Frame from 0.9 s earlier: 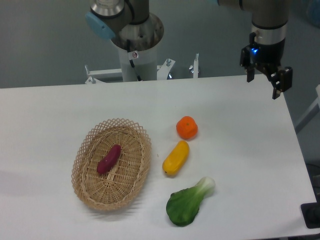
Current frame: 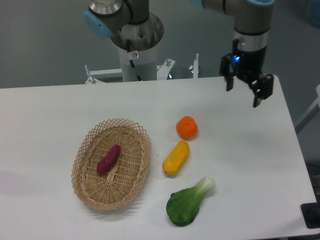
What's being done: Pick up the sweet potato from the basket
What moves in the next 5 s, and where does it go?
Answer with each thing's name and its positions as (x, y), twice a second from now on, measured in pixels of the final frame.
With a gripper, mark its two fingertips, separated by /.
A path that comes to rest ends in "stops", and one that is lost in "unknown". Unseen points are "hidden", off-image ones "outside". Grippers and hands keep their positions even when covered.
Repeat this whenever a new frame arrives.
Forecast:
purple sweet potato: (109, 160) (109, 160) (109, 160) (109, 160) (109, 160) (109, 160) (109, 160) (112, 161) (115, 164) (136, 168) (182, 152)
gripper: (256, 105)/(231, 90) (215, 123)/(186, 112) (157, 153)/(130, 140) (131, 157)/(108, 143) (126, 165)/(104, 152) (124, 166)/(102, 153) (121, 166)/(105, 157) (117, 165)/(111, 162) (118, 169)/(113, 165) (134, 175)/(127, 171) (187, 158)/(179, 155)

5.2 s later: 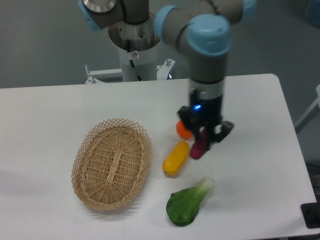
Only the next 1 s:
purple sweet potato: (202, 143) (246, 115) (250, 112)
gripper: (207, 148)/(199, 145) (254, 119)/(247, 115) (259, 115)/(251, 111)

